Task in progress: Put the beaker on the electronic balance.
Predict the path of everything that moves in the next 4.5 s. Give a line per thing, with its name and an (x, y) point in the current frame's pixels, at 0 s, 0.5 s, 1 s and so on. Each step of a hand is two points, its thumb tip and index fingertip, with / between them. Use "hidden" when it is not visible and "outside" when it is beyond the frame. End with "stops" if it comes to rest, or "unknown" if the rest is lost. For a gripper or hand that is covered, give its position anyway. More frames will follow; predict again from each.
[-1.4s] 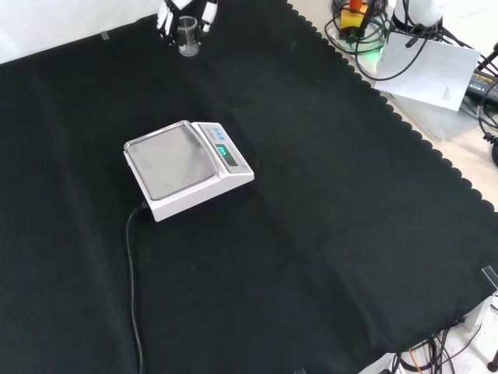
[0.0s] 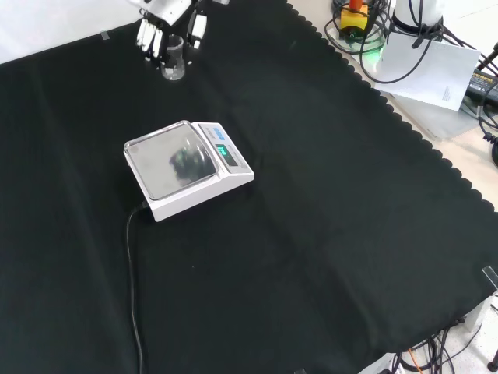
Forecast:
clear glass beaker: (173, 58) (172, 84) (172, 110) (173, 131) (176, 142) (178, 145) (182, 143) stops
five-fingered robot hand: (188, 56)/(169, 64) (187, 81)/(170, 90) (186, 106)/(171, 117) (187, 127)/(173, 138) (188, 138)/(174, 149) (190, 141)/(176, 152) (198, 139)/(168, 166) (203, 132)/(162, 162) (195, 106)/(148, 133) (191, 62)/(164, 71)

